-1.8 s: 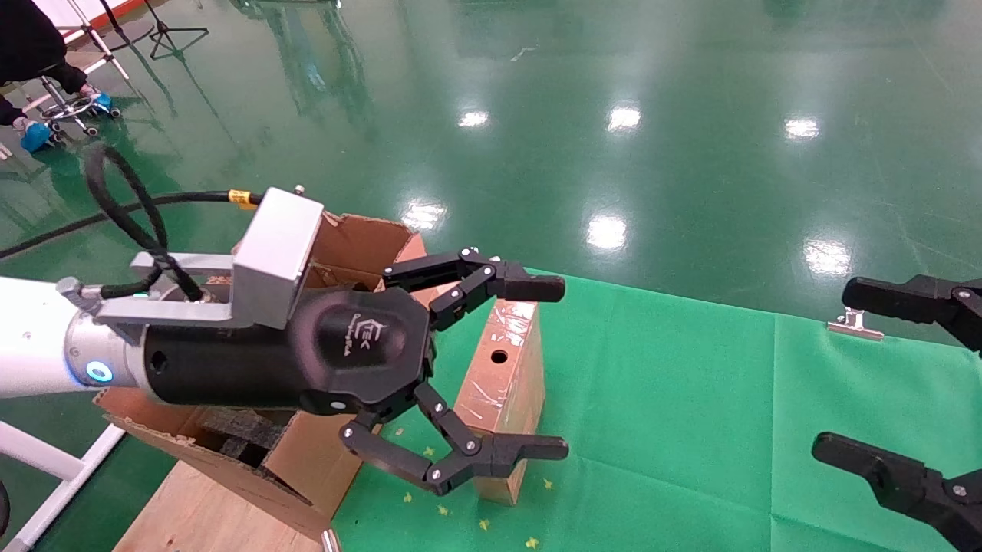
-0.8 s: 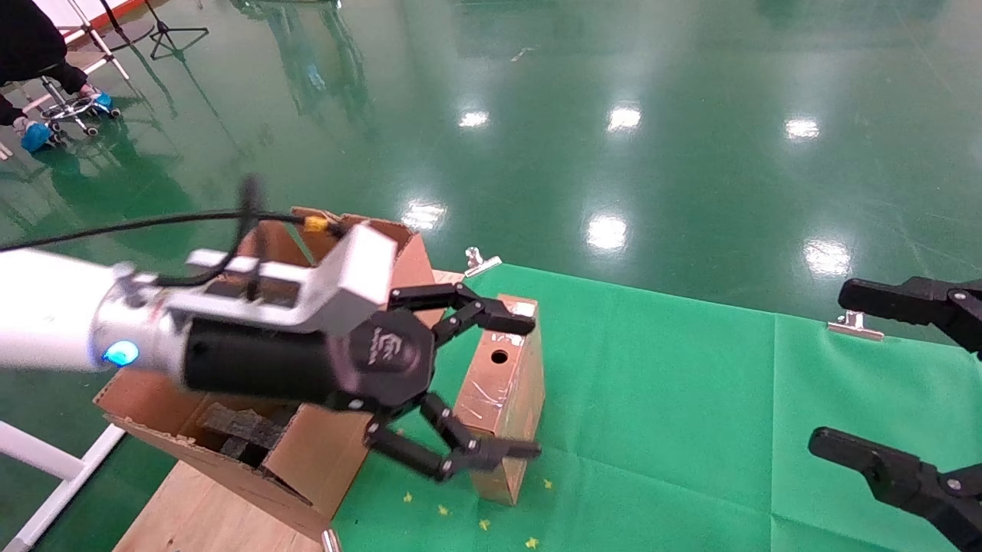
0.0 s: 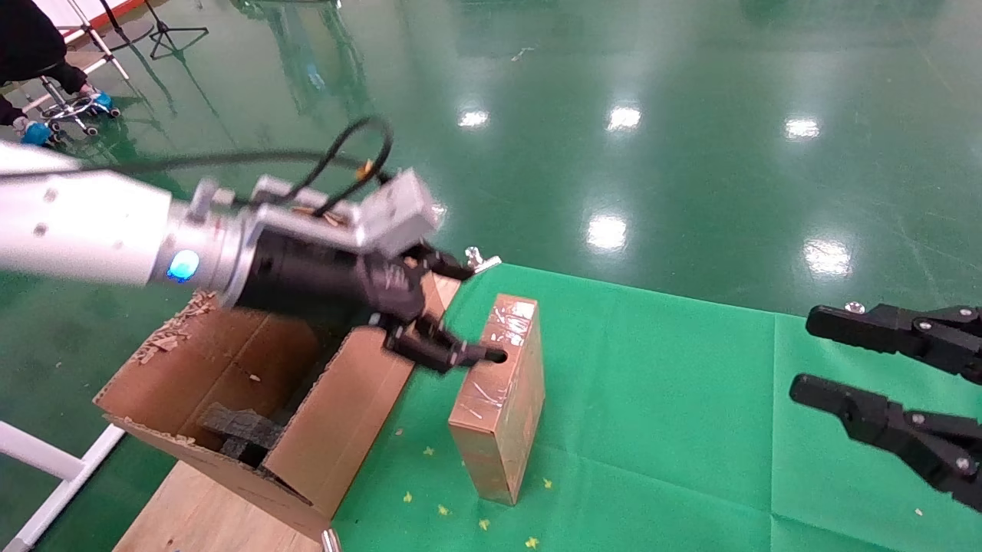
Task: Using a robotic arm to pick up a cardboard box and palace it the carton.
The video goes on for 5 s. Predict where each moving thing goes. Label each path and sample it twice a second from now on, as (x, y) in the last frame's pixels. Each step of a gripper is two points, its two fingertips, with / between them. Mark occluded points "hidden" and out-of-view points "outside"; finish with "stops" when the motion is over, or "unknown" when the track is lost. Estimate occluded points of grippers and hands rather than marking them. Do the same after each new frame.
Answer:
small cardboard box: (499, 399) (499, 399) (499, 399) (499, 399) (499, 399) (500, 399) (500, 355) (405, 232) (273, 219) (239, 306) (229, 341)
robot's left gripper: (509, 375)/(496, 301) (534, 350)/(498, 300) (544, 368)/(496, 329) (546, 379)/(497, 344) (547, 382)/(499, 347) (545, 381)/(503, 350) (526, 341)/(502, 322) (440, 179)/(426, 168) (288, 190)/(275, 179) (254, 273)/(242, 265) (239, 309)/(227, 301)
robot's right gripper: (967, 446)/outside (957, 409)/(963, 380) (957, 398)/(959, 390) (957, 397)/(959, 390) (957, 399)/(960, 388) (958, 416)/(966, 374) (974, 457)/outside outside outside stops

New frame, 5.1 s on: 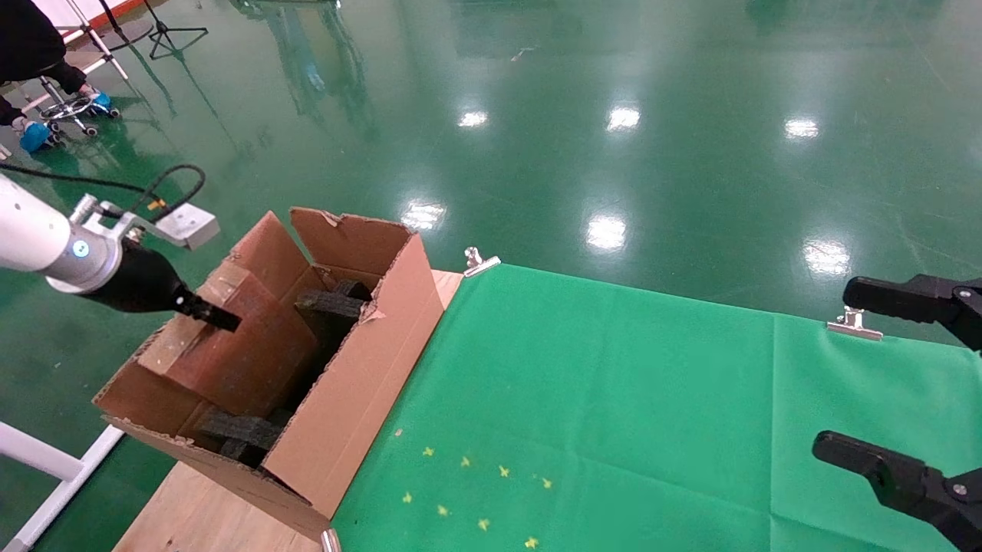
small cardboard box: (227, 345) (230, 353) (239, 353) (242, 354) (296, 406) (296, 406) (296, 406) (296, 406) (296, 406) (296, 406) hidden
robot's left gripper: (238, 314)/(226, 307) (232, 337)/(221, 331) (240, 338)/(230, 333) (243, 335)/(231, 329) (253, 329)/(229, 318) (297, 249)/(261, 230) (319, 227)/(280, 204) (400, 241)/(368, 211) (468, 264)/(442, 221) (520, 305)/(502, 240) (557, 404)/(552, 287)

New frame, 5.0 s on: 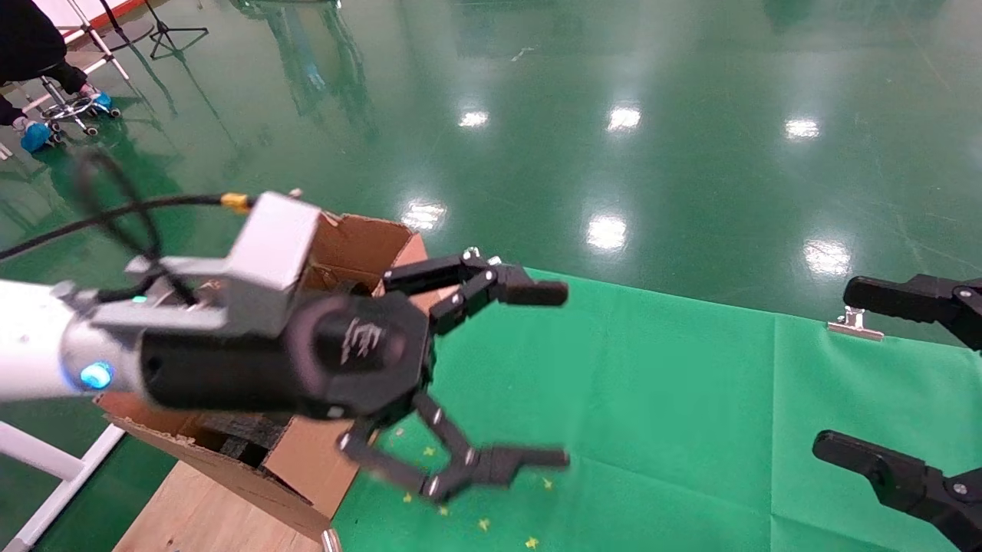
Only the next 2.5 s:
robot's left gripper: (557, 404)/(552, 287) (559, 453)/(562, 311) (559, 439)/(559, 304) stops

